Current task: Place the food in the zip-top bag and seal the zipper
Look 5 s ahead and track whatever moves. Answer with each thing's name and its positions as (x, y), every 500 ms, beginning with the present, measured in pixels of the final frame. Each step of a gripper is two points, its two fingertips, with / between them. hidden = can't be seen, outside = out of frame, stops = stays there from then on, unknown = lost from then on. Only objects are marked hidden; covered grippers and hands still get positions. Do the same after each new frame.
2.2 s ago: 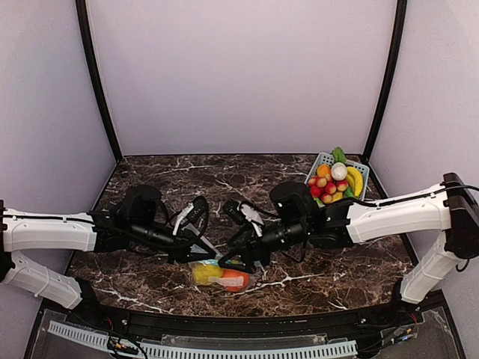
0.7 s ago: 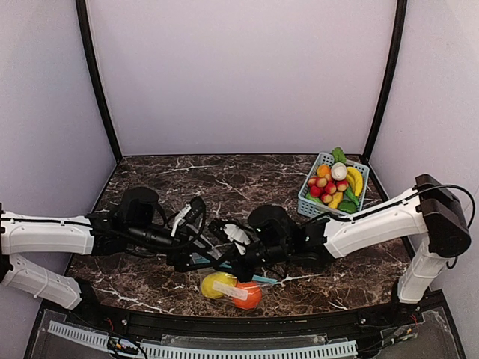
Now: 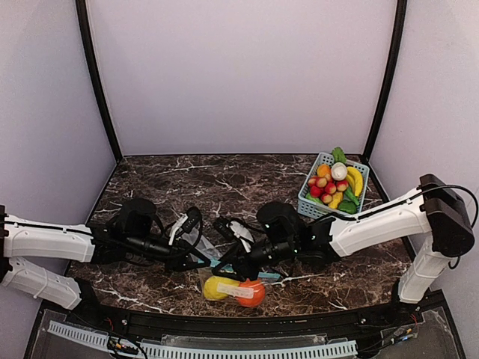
zip-top bag containing fruit: (236, 285) (235, 285) (234, 285) (234, 284) (235, 282) (235, 278) (236, 276) (235, 276) (235, 276) (235, 276) (236, 272)
yellow fruit: (221, 287) (220, 287) (219, 287) (219, 286) (220, 282) (220, 276) (221, 273) (219, 273) (219, 274) (219, 275) (221, 271)
red-orange fruit: (251, 293) (249, 295) (249, 296) (249, 294) (248, 291) (248, 287) (248, 281) (248, 280) (248, 281) (249, 281) (251, 275)
left gripper: (210, 261)/(210, 264) (210, 261)/(210, 264) (210, 261)/(209, 264) (210, 260)/(209, 263) (211, 252)/(213, 261) (228, 244)/(232, 257) (240, 256)/(240, 265) (244, 260)/(242, 268) (244, 262)/(242, 267) (244, 262)/(242, 267) (243, 256)/(241, 260)
right gripper: (218, 263)/(213, 271) (221, 263)/(218, 270) (227, 262)/(223, 270) (242, 263)/(236, 273) (249, 266)/(247, 271) (248, 265)/(246, 269) (247, 265)/(246, 269) (248, 265)/(246, 269) (248, 265)/(246, 269) (248, 264)/(246, 269) (249, 257)/(248, 262)

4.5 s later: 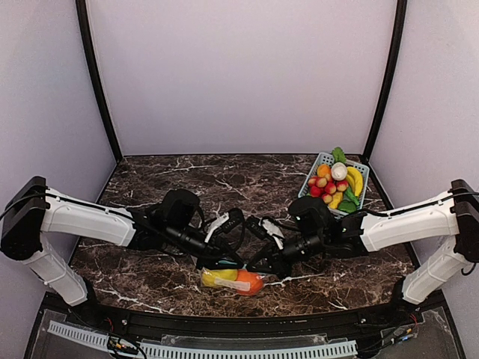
zip-top bag containing fruit: (235, 277) (236, 272) (237, 265) (242, 267) (246, 271) (245, 274) stops
yellow fruit: (219, 275) (221, 271) (221, 264) (227, 266) (231, 270) (230, 272) (228, 272) (229, 273) (228, 276) stops
red-orange fruit: (249, 281) (251, 276) (252, 268) (257, 271) (260, 277) stops
left gripper: (244, 263)/(242, 267) (243, 256)/(242, 261) (242, 249)/(240, 253) (226, 245)/(229, 259) (216, 240)/(222, 260) (229, 245)/(233, 260) (242, 253)/(244, 263) (246, 256)/(247, 263) (250, 258)/(250, 264) (249, 258)/(248, 262) (248, 257)/(246, 261)
right gripper: (248, 265)/(246, 269) (249, 258)/(248, 262) (249, 250)/(248, 254) (253, 254)/(251, 257) (255, 259)/(254, 263) (253, 262)/(253, 266) (252, 263)/(251, 268) (254, 263)/(253, 268) (254, 261)/(253, 265) stops

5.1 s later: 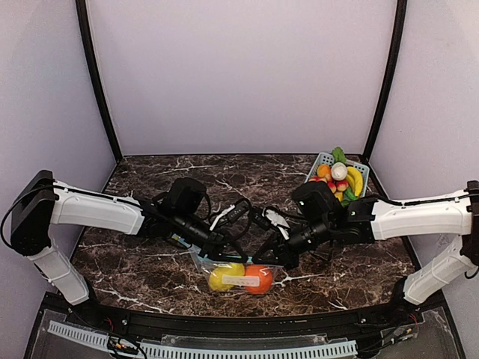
zip-top bag containing fruit: (242, 275) (245, 272) (250, 268) (257, 263) (260, 258) (262, 254) (259, 244) (244, 217) (244, 212) (247, 210) (253, 209)
yellow fruit: (226, 276) (230, 275) (236, 273) (243, 267) (247, 262) (250, 257) (247, 246) (233, 215) (233, 210) (236, 207) (240, 206)
red-orange fruit: (257, 278) (261, 276) (267, 273) (273, 266) (278, 260) (281, 256) (276, 249) (253, 231) (250, 227) (251, 223) (253, 220)
left gripper: (248, 257)/(246, 261) (246, 254)/(245, 258) (245, 251)/(244, 255) (243, 249)/(241, 252) (238, 244)/(236, 247) (234, 240)/(232, 243) (220, 228)/(218, 232) (179, 181)/(178, 185) (170, 186)/(169, 190) (166, 191)/(165, 195) (163, 190)/(162, 194)
right gripper: (253, 257)/(252, 262) (257, 253)/(256, 258) (262, 249)/(262, 253) (269, 244)/(268, 249) (272, 238)/(272, 242) (275, 233)/(274, 237) (272, 225)/(271, 229) (253, 207)/(252, 210) (254, 203)/(253, 207) (256, 200)/(254, 207) (257, 193)/(254, 204)

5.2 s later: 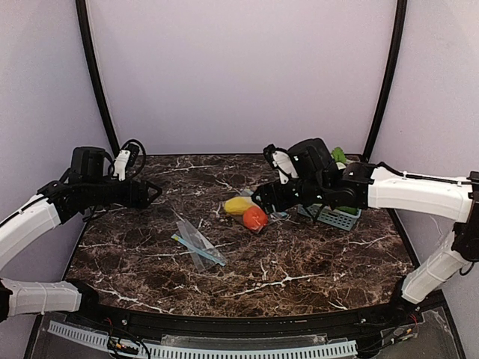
empty zip-top bag: (198, 244) (198, 244) (198, 244) (198, 244) (199, 219) (201, 195) (198, 191) (198, 194) (197, 198) (197, 213) (205, 247)
left gripper: (162, 189)/(160, 193) (159, 188)/(157, 192) (159, 189)/(157, 193) (159, 189)/(157, 193) (162, 186)/(161, 190) (166, 183)/(165, 188) (173, 170)/(169, 182) (175, 172)/(173, 178) (176, 174)/(175, 177) (183, 189)/(181, 192) (201, 228)/(199, 232)
right gripper: (257, 188)/(253, 200) (201, 250)/(208, 267) (204, 252)/(211, 267) (207, 253)/(214, 266) (212, 236)/(215, 245) (216, 220)/(216, 224) (213, 219)/(212, 223) (213, 221)/(212, 225) (213, 223)/(211, 228) (225, 216)/(214, 229) (240, 210)/(228, 229)

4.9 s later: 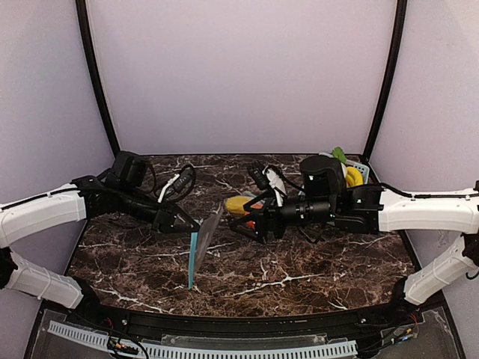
empty zip-top bag: (204, 243) (212, 269) (209, 277) (213, 281) (210, 278) (210, 278) (223, 272) (223, 268) (221, 268) (222, 265) (228, 257)
left gripper: (200, 226)/(198, 230) (209, 242)/(207, 247) (209, 245)/(207, 249) (208, 246)/(206, 251) (207, 248)/(204, 253) (207, 248)/(204, 254) (209, 240)/(207, 250) (209, 239)/(207, 246) (208, 241)/(207, 246) (211, 239)/(209, 244) (213, 237)/(211, 242)
right gripper: (243, 206)/(230, 226) (221, 231)/(216, 251) (213, 238)/(211, 253) (211, 242)/(210, 250) (213, 232)/(212, 250) (210, 242)/(209, 253) (213, 246)/(212, 251) (214, 244)/(213, 248) (215, 242)/(214, 246) (218, 234)/(218, 238) (226, 222)/(225, 227)

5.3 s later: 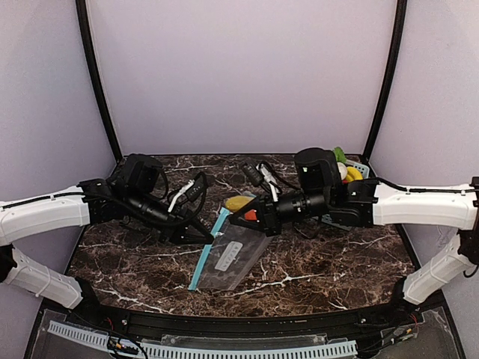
empty zip-top bag: (230, 253) (233, 241) (238, 233) (234, 226) (229, 218) (227, 214) (227, 217) (226, 219) (223, 217) (220, 221) (218, 226)
left gripper: (214, 238)/(212, 242) (215, 238)/(213, 242) (216, 233)/(215, 237) (213, 237)/(211, 241) (209, 241)/(207, 244) (209, 244)/(207, 248) (211, 246)/(209, 250) (213, 247)/(211, 251) (214, 249)/(212, 252) (217, 256)/(214, 260) (224, 260)/(221, 265)
right gripper: (231, 216)/(230, 221) (243, 204)/(242, 208) (252, 197)/(251, 201) (248, 198)/(247, 202) (244, 199)/(242, 204) (228, 207)/(226, 212) (221, 211)/(220, 215) (220, 212)/(220, 217) (222, 215)/(222, 220) stops

